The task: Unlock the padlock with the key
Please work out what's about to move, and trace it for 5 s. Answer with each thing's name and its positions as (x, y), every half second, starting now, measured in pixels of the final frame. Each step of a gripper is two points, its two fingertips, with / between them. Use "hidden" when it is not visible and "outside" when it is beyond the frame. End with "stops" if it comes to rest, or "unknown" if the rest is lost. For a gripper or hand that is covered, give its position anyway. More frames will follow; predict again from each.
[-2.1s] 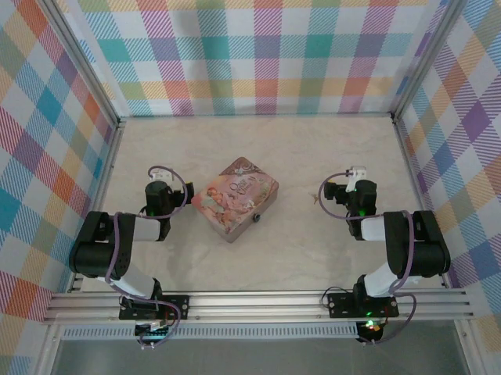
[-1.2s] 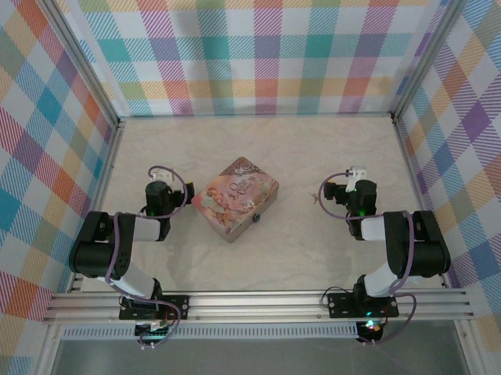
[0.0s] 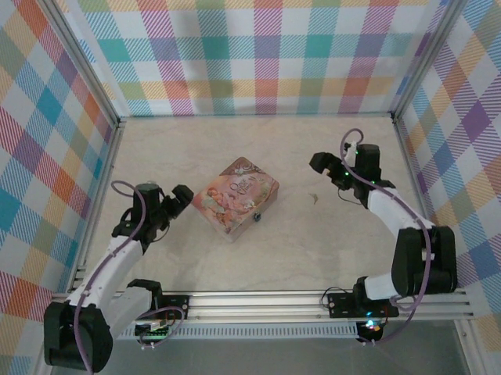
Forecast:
pink illustrated tin box: (236, 198) (236, 198) (247, 193) (258, 187) stops
robot's left gripper: (171, 212)/(188, 193) (200, 218)/(217, 202) (209, 203)/(227, 187) (221, 184)/(239, 170) (223, 179)/(242, 167) (223, 180)/(242, 167) (209, 188)/(229, 175) (216, 206)/(237, 198) (218, 214)/(239, 206) stops
robot's right gripper: (311, 161)/(327, 172) (272, 167)/(286, 174) (270, 178)/(283, 183) (280, 186)/(294, 191) (281, 186)/(295, 191) (286, 189)/(302, 194) (308, 186)/(323, 190) (309, 190)/(320, 192) (311, 194)/(321, 196) (312, 195)/(317, 195) (314, 195)/(315, 195)

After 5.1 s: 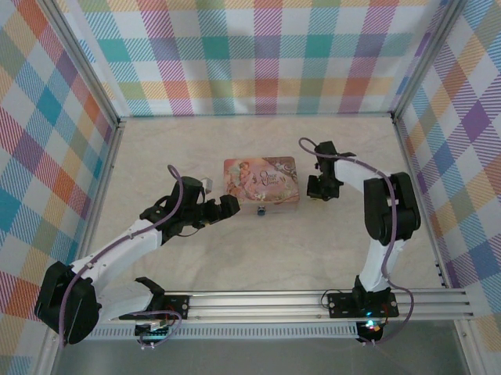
small metal key: (314, 198) (300, 190) (286, 183) (276, 179) (275, 178) (275, 179) (273, 187) (274, 196) (277, 201) (280, 205) (279, 205)
robot's left gripper: (217, 216)/(238, 207) (219, 208)/(238, 199) (242, 172)/(251, 168) (261, 178)/(269, 176) (268, 180)/(273, 179) (272, 178)/(272, 178) (269, 181)/(269, 181) (272, 202)/(272, 202) stops
robot's right gripper: (315, 197)/(315, 197) (317, 173)/(318, 173) (292, 174)/(293, 174) (279, 177)/(279, 177) (277, 178)/(278, 178) (279, 177)/(279, 177) (284, 182)/(297, 176) (285, 191)/(290, 189) (281, 196)/(283, 194) (281, 198)/(282, 196) (281, 201)/(282, 200)

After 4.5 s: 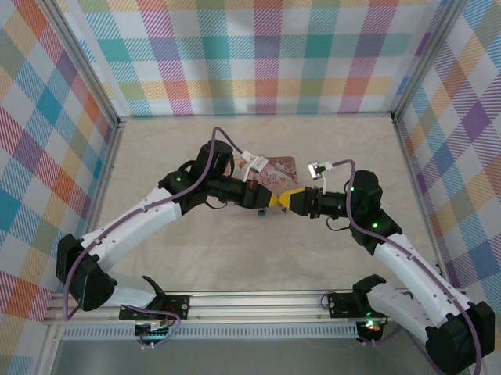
pink illustrated tin box: (261, 186) (261, 186) (261, 186) (261, 186) (261, 186) (261, 186) (261, 186) (263, 186) (265, 185) (269, 185) (272, 186)
small metal key: (280, 205) (279, 205) (279, 204) (278, 204) (279, 203) (282, 200) (287, 198) (295, 194) (306, 190) (312, 187) hidden
robot's left gripper: (276, 202)/(276, 202) (275, 201)/(275, 201) (275, 202)/(275, 202) (275, 202)/(275, 202) (274, 201)/(276, 202) (260, 187)/(268, 188) (256, 196)/(265, 193) (223, 189)/(243, 182) (221, 166)/(241, 156) (241, 159)/(258, 151) (225, 173)/(245, 165)
robot's right gripper: (281, 198)/(282, 196) (281, 201)/(282, 200) (281, 203)/(282, 202) (280, 204)/(281, 203) (281, 205)/(281, 205) (286, 203)/(286, 203) (288, 197)/(288, 197) (302, 189)/(303, 189) (313, 187)/(313, 188) (315, 189)/(316, 189) (314, 163)/(314, 163)

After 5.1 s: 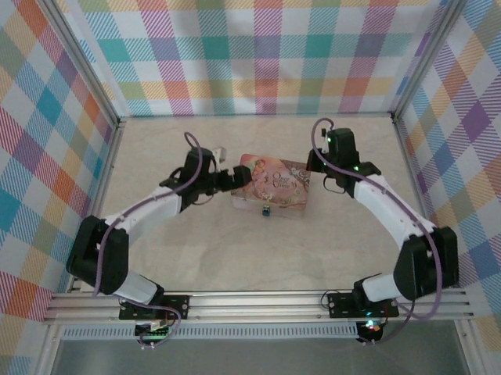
pink illustrated tin box: (272, 186) (273, 186) (277, 183) (282, 182) (285, 182) (287, 183) (287, 183) stops
small blue padlock: (266, 211) (266, 210) (271, 208) (277, 206) (283, 207) (287, 208) stops
robot's left gripper: (230, 182)/(250, 176) (249, 211)/(269, 215) (261, 209)/(280, 215) (274, 208)/(289, 215) (281, 211)/(291, 216) (286, 212)/(295, 217) (287, 210)/(297, 213) (283, 212)/(291, 215) (292, 211)/(300, 214) (290, 213)/(292, 213) (288, 210)/(289, 211)
robot's right gripper: (312, 156)/(313, 156) (301, 145)/(302, 145) (297, 150)/(298, 150) (295, 154)/(296, 154) (296, 153)/(296, 153) (296, 153)/(296, 153) (295, 153)/(296, 153) (293, 155)/(293, 155) (293, 154)/(294, 154) (294, 156)/(295, 157) (310, 161)/(310, 161)

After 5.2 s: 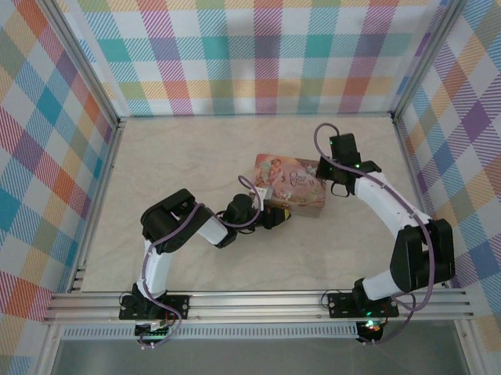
pink illustrated tin box: (289, 186) (287, 186) (286, 185) (283, 185) (281, 185) (279, 184) (271, 182) (265, 179) stops
small blue padlock: (285, 210) (283, 210) (286, 210) (283, 210) (280, 210) (277, 209) (272, 207) (269, 204) stops
small metal key: hidden hidden hidden hidden hidden hidden hidden hidden (306, 167) (305, 182) (300, 199)
robot's left gripper: (285, 211)/(287, 212) (282, 212)/(286, 213) (288, 213)/(293, 215) (286, 212)/(290, 214) (280, 212)/(284, 213) (278, 211)/(280, 212) (273, 210)/(275, 210) (271, 208)/(273, 208) (271, 207)/(273, 206) stops
robot's right gripper: (325, 167)/(326, 167) (327, 185)/(328, 186) (325, 183)/(325, 183) (322, 183)/(323, 183) (320, 183)/(320, 183) (319, 183)/(319, 183) (311, 177)/(311, 177) (302, 170)/(302, 170) (308, 170)/(308, 170) (308, 182)/(309, 182) (303, 199)/(303, 199)

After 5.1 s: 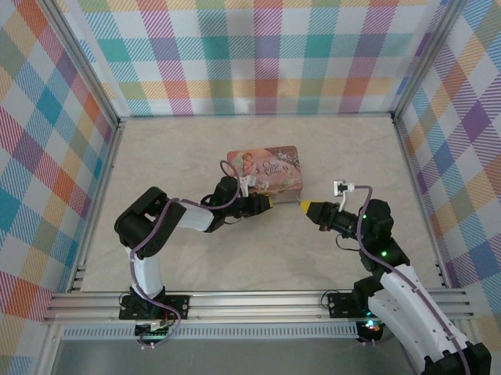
pink illustrated tin box: (265, 176) (265, 175) (264, 172) (264, 171) (264, 169) (264, 168) (264, 167) (264, 167) stops
small metal key: (299, 202) (298, 208) (292, 210) (283, 212) (275, 211) (272, 208) (272, 206) stops
robot's left gripper: (269, 204)/(271, 203) (269, 203)/(271, 202) (270, 202)/(272, 201) (270, 201)/(272, 200) (271, 199)/(273, 198) (271, 199)/(273, 197) (271, 198)/(273, 197) (271, 198)/(273, 197) (272, 198)/(273, 196) (272, 198)/(273, 196) (272, 194)/(273, 192)
robot's right gripper: (302, 203)/(302, 203) (301, 210)/(301, 210) (295, 211)/(295, 212) (286, 213)/(286, 213) (277, 215)/(277, 215) (275, 211)/(275, 211) (276, 208)/(276, 208) (276, 208)/(276, 208) (276, 208)/(276, 208) (276, 207)/(276, 207) (275, 202)/(275, 203)

